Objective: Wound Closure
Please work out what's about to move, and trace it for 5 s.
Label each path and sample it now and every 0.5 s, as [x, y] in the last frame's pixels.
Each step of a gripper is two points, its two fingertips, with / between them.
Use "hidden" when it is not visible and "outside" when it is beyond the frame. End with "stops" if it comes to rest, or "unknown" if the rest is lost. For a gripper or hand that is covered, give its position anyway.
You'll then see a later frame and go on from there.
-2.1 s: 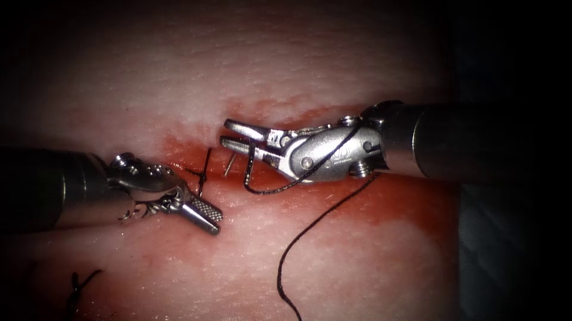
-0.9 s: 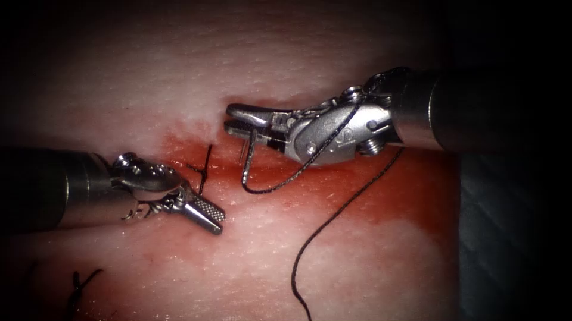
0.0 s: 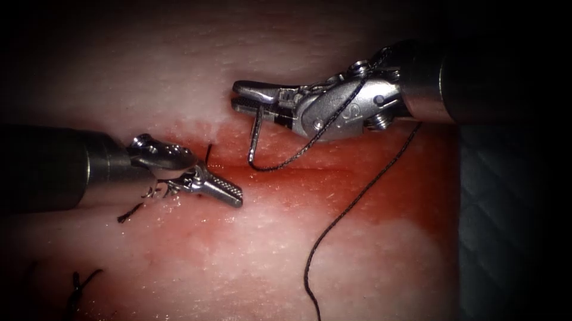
curved suture needle: [256, 132] [249, 133] [247, 141] [246, 151] [243, 161] [237, 171] [231, 180] [239, 174] [246, 168] [248, 162] [247, 153]
black suture thread: [344, 166] [340, 167] [336, 171] [332, 178] [330, 186] [327, 193] [324, 200] [326, 202] [328, 203] [333, 195] [336, 188]
left gripper: [241, 193]/[240, 204] [251, 195]/[251, 207] [251, 208]/[251, 219] [247, 212]/[247, 223] [243, 212]/[243, 223] [240, 211]/[240, 222] [237, 210]/[238, 222] [235, 199]/[235, 209] [236, 192]/[235, 200] [245, 198]/[245, 204] [244, 196]/[243, 204]
right gripper: [233, 86]/[231, 103] [229, 87]/[227, 104] [226, 96]/[225, 112] [226, 107]/[224, 123] [225, 121]/[222, 136] [220, 135]/[216, 150] [216, 149]/[211, 164] [225, 141]/[221, 156] [232, 133]/[229, 149] [230, 127]/[228, 142] [227, 119]/[225, 135]

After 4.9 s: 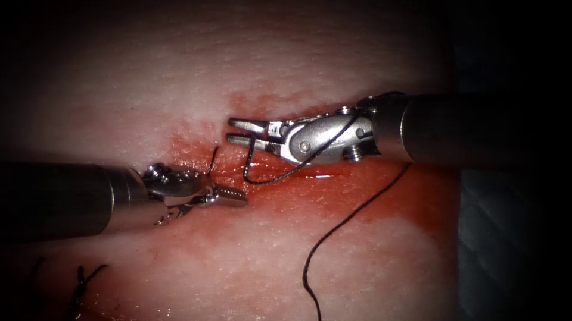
curved suture needle: [248, 156] [245, 141] [243, 132] [239, 116] [236, 106] [235, 101] [229, 103] [228, 118] [226, 146] [228, 143] [229, 142]
black suture thread: [337, 189] [333, 184] [331, 180] [328, 176] [326, 171] [324, 160] [319, 155] [316, 161] [308, 169] stops
left gripper: [246, 196]/[245, 204] [238, 197]/[238, 205] [236, 195]/[236, 204] [234, 196]/[234, 205] [233, 196]/[233, 205] [232, 197]/[232, 206] [230, 199]/[230, 208] [228, 203]/[229, 212] stops
right gripper: [228, 121]/[226, 137] [223, 111]/[222, 128] [221, 105]/[220, 121] [216, 91]/[214, 106] [212, 80]/[210, 92] [211, 73]/[210, 83] [204, 77]/[202, 84] [203, 93]/[201, 98] [198, 119]/[197, 123] [198, 95]/[197, 104] [201, 82]/[198, 100]

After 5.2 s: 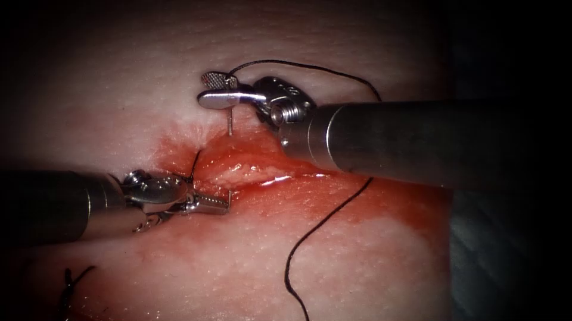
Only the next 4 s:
curved suture needle: [230, 142] [234, 136] [231, 146] [225, 164] [221, 177] [222, 184] [225, 188] [231, 186] [228, 180]
black suture thread: [311, 170] [316, 165] [313, 175] [302, 178] [296, 181] [299, 184] [303, 185] [308, 185] [307, 183]
left gripper: [227, 203]/[227, 212] [227, 203]/[228, 212] [226, 206]/[226, 215] [224, 210]/[224, 220] [224, 214]/[224, 224] [224, 217]/[224, 226] [224, 218]/[224, 226] [226, 215]/[225, 223] [223, 211]/[222, 219]
right gripper: [203, 78]/[198, 99] [211, 80]/[208, 86] [205, 103]/[203, 107] [194, 122]/[192, 127] [187, 137]/[186, 141] [189, 144]/[188, 148] [194, 148]/[192, 152] [200, 144]/[199, 148] [198, 140]/[197, 144]

